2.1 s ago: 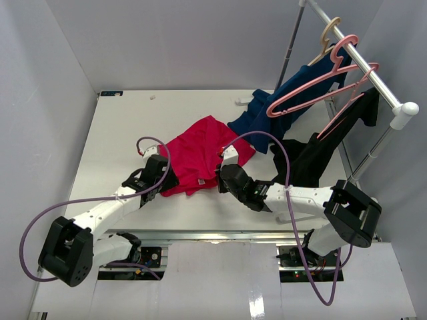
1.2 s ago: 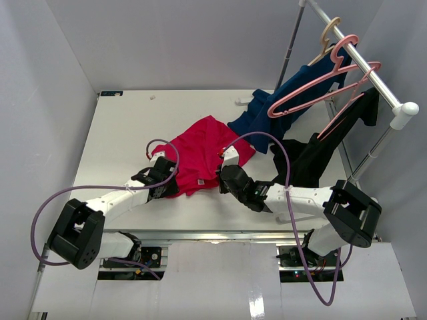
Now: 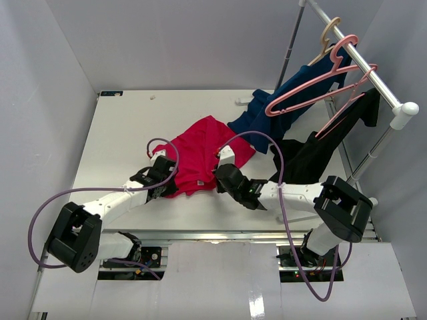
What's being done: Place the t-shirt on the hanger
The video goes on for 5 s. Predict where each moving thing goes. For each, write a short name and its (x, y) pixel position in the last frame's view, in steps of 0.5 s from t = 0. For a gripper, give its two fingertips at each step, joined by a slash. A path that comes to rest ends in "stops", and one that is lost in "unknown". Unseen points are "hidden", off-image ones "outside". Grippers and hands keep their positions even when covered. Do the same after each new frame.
robot's left gripper: (173, 189)/(173, 189) (172, 175)/(172, 175) (173, 183)/(173, 183) (175, 181)/(175, 181) (173, 182)/(173, 182) (173, 182)/(173, 182) (174, 183)/(174, 183) (175, 183)/(175, 183) (176, 184)/(176, 184) (176, 184)/(176, 184) (179, 186)/(179, 186)
robot's right gripper: (216, 177)/(216, 177) (216, 158)/(216, 158) (217, 169)/(223, 168) (207, 173)/(218, 168) (204, 186)/(213, 178) (211, 171)/(214, 169) (209, 155)/(209, 155) (208, 159)/(214, 156) (197, 158)/(211, 151) (229, 109)/(251, 110) (269, 104)/(291, 112)

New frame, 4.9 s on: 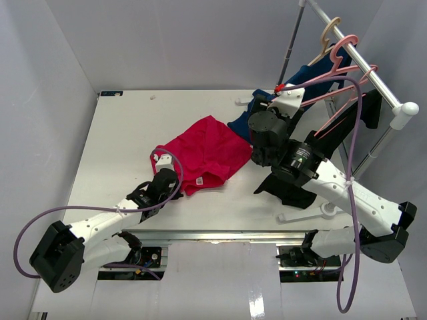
thick pink plastic hanger: (324, 84) (326, 84) (324, 84) (328, 83) (321, 86) (314, 88) (313, 89) (306, 100) (295, 113) (285, 137) (270, 146)
blue t-shirt on beige hanger: (288, 101) (288, 101) (288, 101) (288, 101) (288, 101) (283, 106) (283, 109) (280, 109) (281, 105) (292, 95) (294, 92)
robot's right gripper: (263, 105)/(286, 112) (281, 96)/(302, 106) (284, 90)/(303, 102) (286, 97)/(302, 106) (292, 100)/(304, 106) (303, 100)/(304, 101) (307, 95)/(308, 96) (299, 115)/(300, 115) (290, 130)/(291, 130) (280, 150)/(281, 150) (272, 161)/(272, 161)

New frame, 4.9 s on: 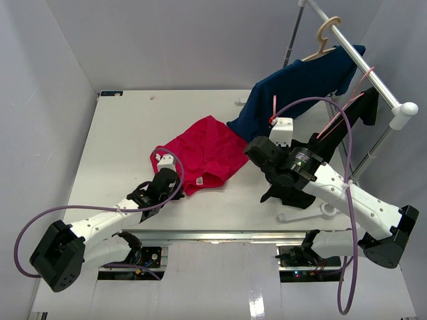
red t-shirt: (202, 156) (202, 156) (203, 156) (205, 156) (206, 155) (206, 155) (207, 155) (207, 155) (207, 157) (203, 163) (199, 165)
thick pink plastic hanger: (274, 145) (255, 150) (246, 149) (240, 152) (225, 177) (229, 184) (225, 187) (220, 187) (206, 176) (199, 172) (195, 168)
robot's left gripper: (182, 186)/(182, 186) (182, 186)/(182, 186) (180, 184)/(180, 184) (179, 167)/(179, 167) (175, 167)/(175, 167) (173, 169)/(173, 169) (172, 169)/(172, 169) (179, 167)/(179, 167) (176, 158)/(176, 158) (179, 152)/(179, 152) (187, 156)/(187, 156)
robot's right gripper: (273, 160)/(274, 160) (258, 168)/(259, 168) (243, 158)/(244, 158) (268, 176)/(269, 176) (253, 195)/(253, 194) (258, 200)/(259, 199) (256, 206)/(257, 205) (252, 201)/(253, 200) (244, 195)/(244, 194) (233, 194)/(234, 193) (226, 190)/(227, 189)

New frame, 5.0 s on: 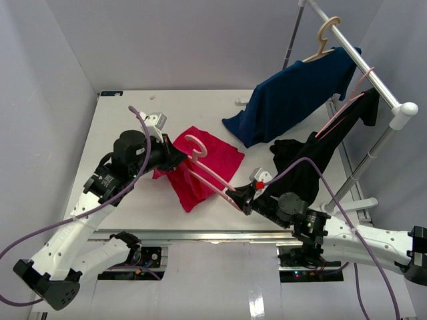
red t-shirt: (199, 165) (180, 158) (175, 163) (177, 176) (176, 180) (174, 183) (169, 192) (170, 196) (169, 197) (166, 198) (165, 199)
thick pink plastic hanger: (195, 168) (195, 157) (202, 163) (199, 185) (195, 196) (191, 197) (190, 196) (191, 192) (179, 176) (170, 166) (168, 165)
robot's left gripper: (186, 155)/(186, 155) (177, 157)/(190, 163) (151, 147)/(163, 160) (182, 157)/(186, 176) (186, 175)/(187, 194) (187, 188)/(187, 199) (188, 194)/(188, 196) (189, 191)/(189, 193) (175, 175)/(176, 176) (168, 165)/(169, 166) (166, 167)/(167, 168)
robot's right gripper: (226, 190)/(226, 189) (226, 185)/(226, 185) (237, 194)/(237, 193) (235, 207)/(236, 206) (235, 214)/(235, 213) (235, 213)/(235, 212) (234, 205)/(234, 204) (245, 192)/(255, 177) (235, 172)/(250, 160) (203, 181)/(212, 175) (189, 192)/(197, 187)

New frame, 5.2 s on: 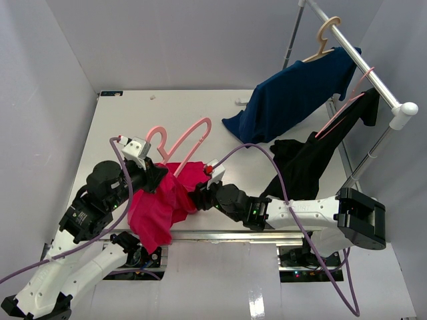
red t-shirt: (164, 199) (164, 199) (165, 200) (170, 201) (180, 194) (189, 185) (192, 183) (194, 191) (198, 197) (205, 198) (206, 197)
thick pink plastic hanger: (168, 166) (168, 166) (170, 171) (174, 180) (179, 174) (184, 166) (186, 168) (191, 177) (199, 186) (204, 186) (204, 184)
robot's left gripper: (166, 167)/(167, 168) (165, 167)/(166, 167) (165, 175)/(166, 175) (165, 186)/(166, 187) (169, 176)/(170, 178) (171, 167)/(172, 168) (173, 171)/(174, 172) (184, 181)/(185, 182) (191, 188)/(192, 190) stops
robot's right gripper: (188, 192)/(196, 187) (187, 193)/(193, 189) (204, 182)/(204, 182) (226, 148)/(226, 148) (238, 137)/(238, 137) (239, 126)/(239, 126) (237, 119)/(237, 119) (216, 149)/(216, 149) (213, 172)/(218, 159) (193, 174)/(196, 161) (187, 168)/(187, 167)

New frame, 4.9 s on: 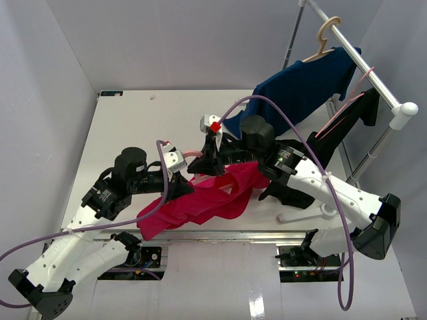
red t-shirt: (206, 197) (207, 198) (221, 195) (225, 193) (226, 192) (226, 194) (228, 198) (226, 186) (227, 187) (228, 189) (229, 193)
thick pink plastic hanger: (204, 185) (204, 180) (213, 174) (217, 170) (219, 169) (221, 173) (223, 175) (222, 159) (222, 160) (223, 164) (226, 170)
robot's left gripper: (194, 188)/(195, 189) (182, 170)/(189, 183) (159, 160)/(171, 169) (173, 169)/(183, 177) (181, 170)/(181, 170) (175, 161)/(175, 161) (172, 159)/(181, 164) (155, 157)/(169, 165) (165, 160)/(176, 166) (173, 160)/(173, 160) (171, 157)/(171, 157)
robot's right gripper: (187, 168)/(187, 168) (192, 162)/(192, 161) (203, 153)/(203, 152) (207, 147)/(208, 147) (208, 147)/(209, 146) (212, 154)/(212, 153) (213, 160)/(213, 159) (216, 137)/(217, 136) (216, 138)/(216, 138) (217, 142)/(218, 141) (218, 153)/(219, 152)

